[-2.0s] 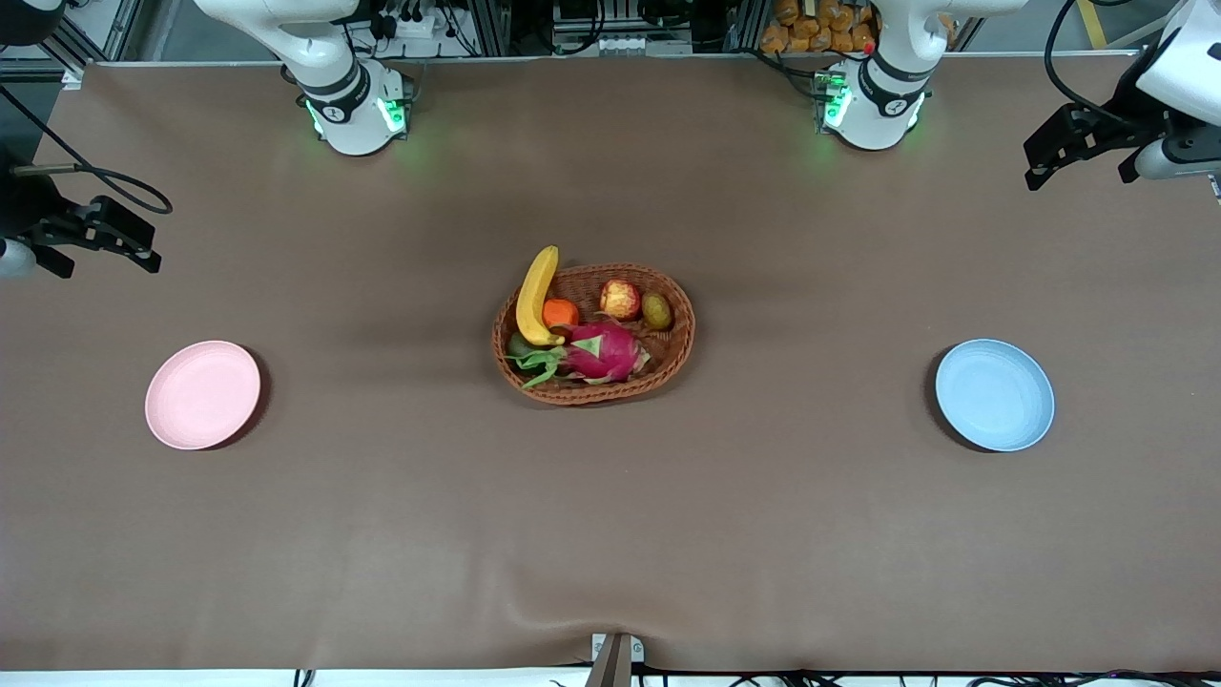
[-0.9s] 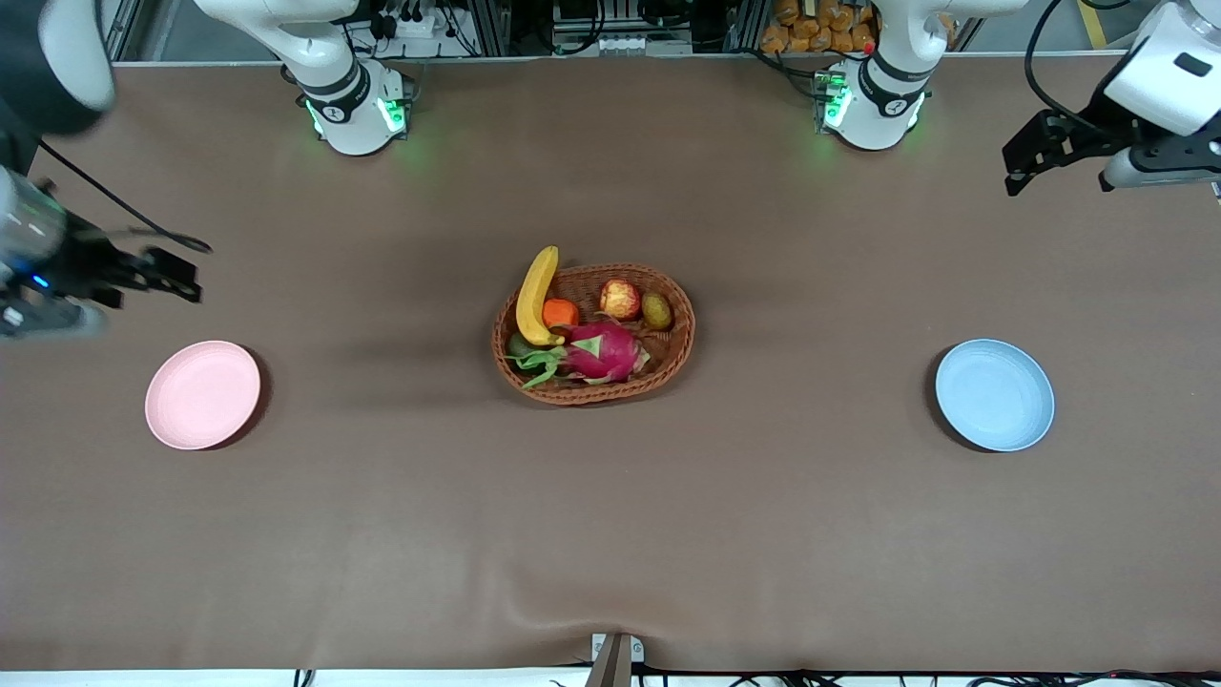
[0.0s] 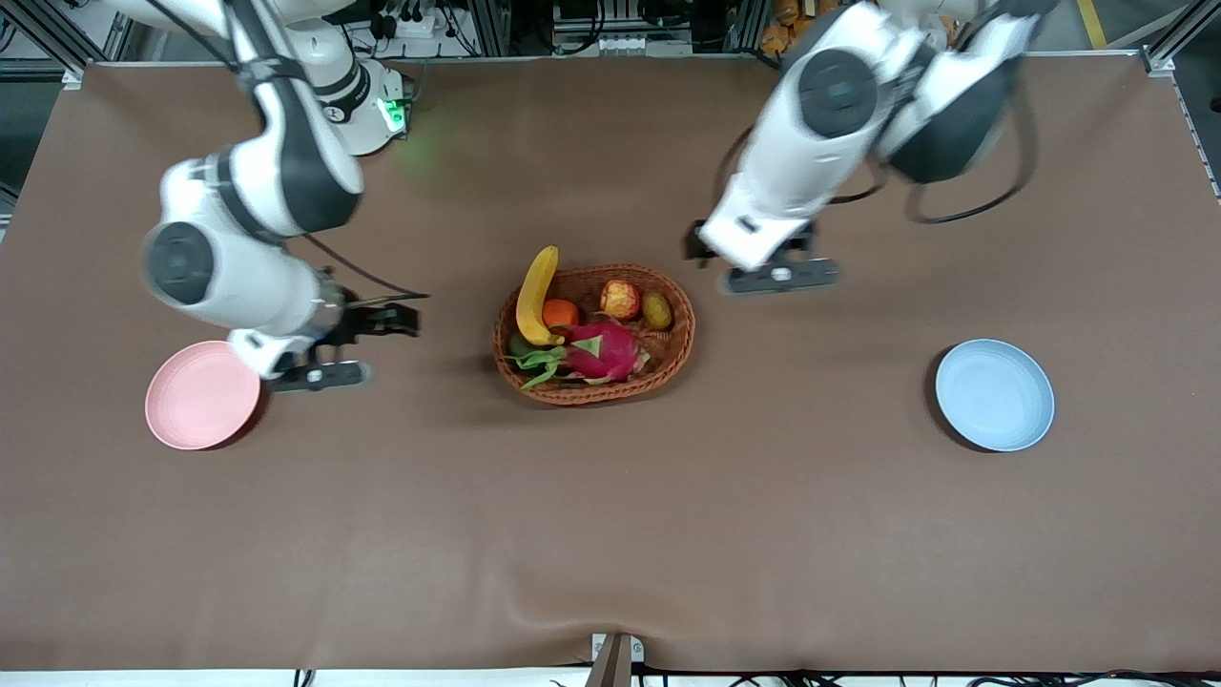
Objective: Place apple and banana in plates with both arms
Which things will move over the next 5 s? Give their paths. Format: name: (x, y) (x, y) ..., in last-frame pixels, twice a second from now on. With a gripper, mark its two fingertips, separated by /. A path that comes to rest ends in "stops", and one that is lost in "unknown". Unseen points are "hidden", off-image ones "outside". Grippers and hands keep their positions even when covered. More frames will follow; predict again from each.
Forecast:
red-yellow apple: (618, 300) (618, 300) (618, 300) hidden hidden hidden hidden (727, 298) (837, 314) (944, 339) (983, 363)
robot's left gripper: (706, 261)/(771, 255) (626, 282)/(681, 267) (605, 306)/(654, 288) (599, 310)/(644, 292) (596, 307)/(637, 289) (605, 305)/(638, 291) (601, 307)/(634, 292) (659, 296)/(697, 276) (831, 328)/(874, 314) (963, 348)/(1005, 343) (1002, 375)/(1036, 378)
robot's right gripper: (355, 337)/(411, 330) (426, 325)/(479, 321) (284, 350)/(336, 345) (71, 336)/(148, 329) (43, 296)/(127, 287) (61, 298)/(142, 288) (64, 297)/(145, 287) (65, 297)/(146, 287) (111, 318)/(184, 307) (257, 343)/(315, 343) (401, 331)/(455, 335)

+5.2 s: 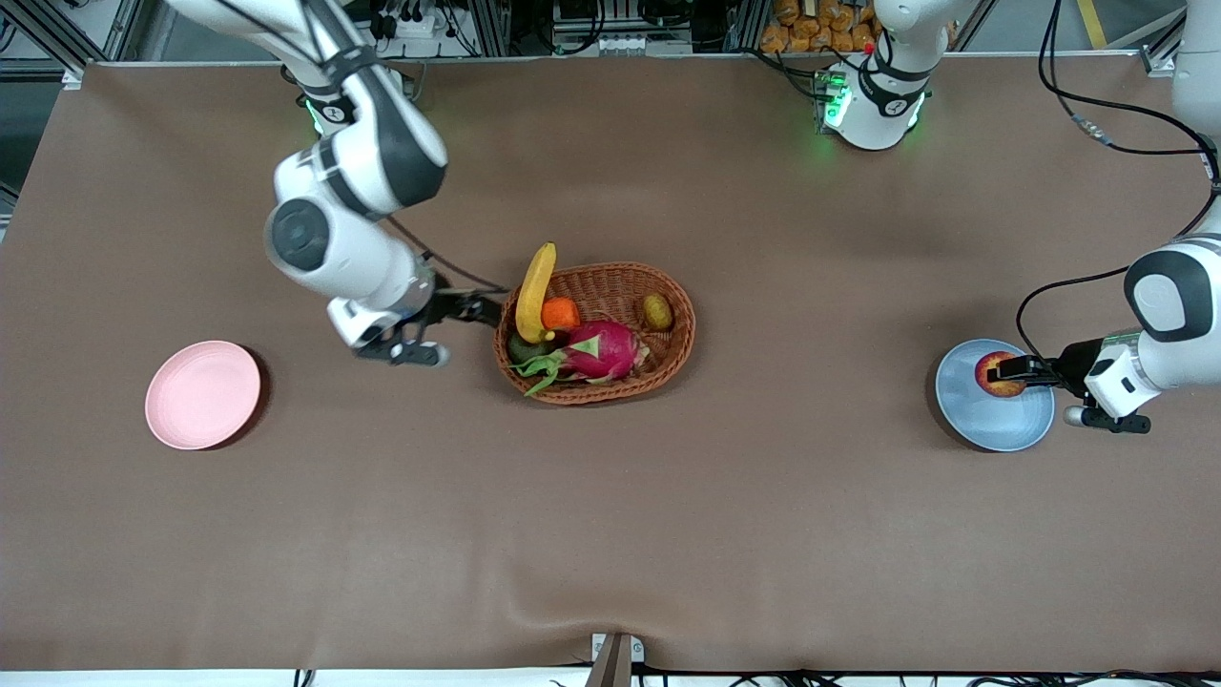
red-yellow apple: (1000, 374) (989, 379) (979, 379) (974, 388) (966, 399) stops
yellow banana: (534, 294) (534, 294) (534, 294) (533, 295) (516, 290) (433, 297) (287, 333) (200, 351) (196, 373) (202, 384) (208, 391)
robot's left gripper: (993, 378)/(1022, 382) (984, 383)/(1007, 388) (981, 383)/(999, 387) (1017, 378)/(1039, 386) (1025, 363)/(1056, 368) (946, 334)/(1007, 333) (945, 309)/(1019, 305) (989, 291)/(1071, 283) (995, 243)/(1078, 231) (1016, 207)/(1092, 193) (1011, 201)/(1088, 189)
robot's right gripper: (445, 316)/(497, 320) (493, 295)/(544, 295) (499, 293)/(549, 288) (510, 305)/(552, 300) (509, 309)/(534, 307) (429, 303)/(458, 302) (227, 350)/(254, 347) (189, 367)/(215, 364) (179, 385)/(205, 382) (183, 394)/(210, 390) (144, 406)/(196, 396)

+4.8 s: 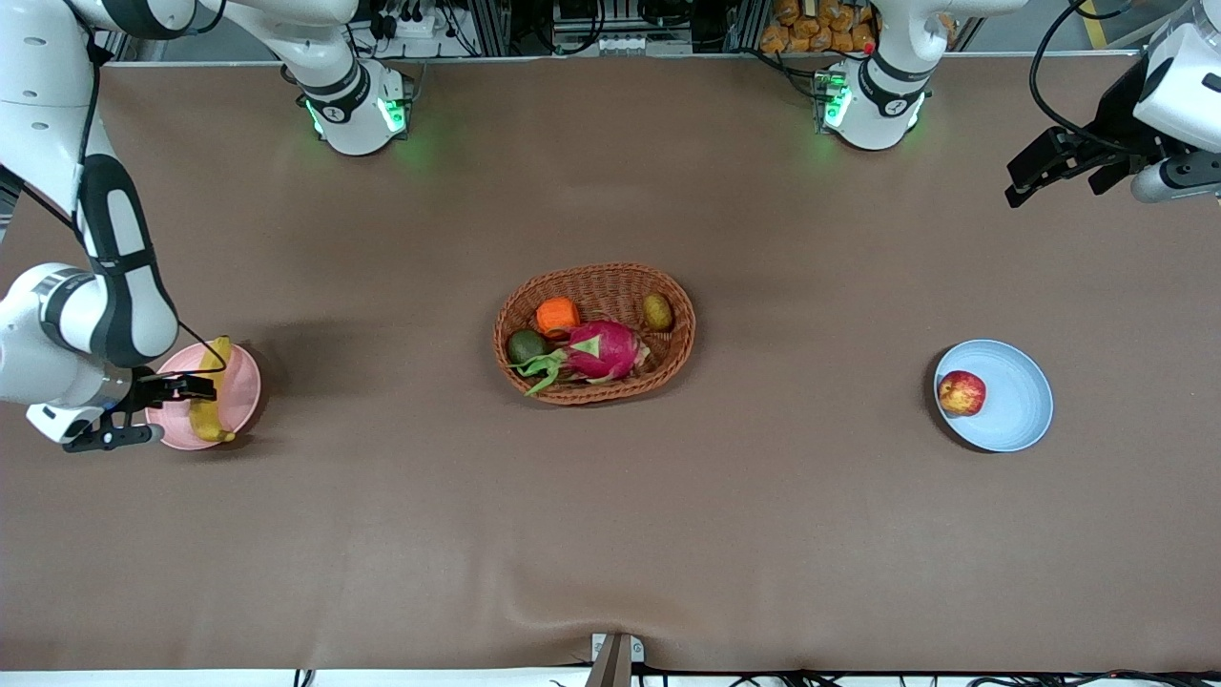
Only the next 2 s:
robot's right gripper: (161, 402)/(209, 395) (100, 400)/(159, 383) (79, 331)/(154, 327) (78, 291)/(151, 293) (44, 254)/(125, 257)

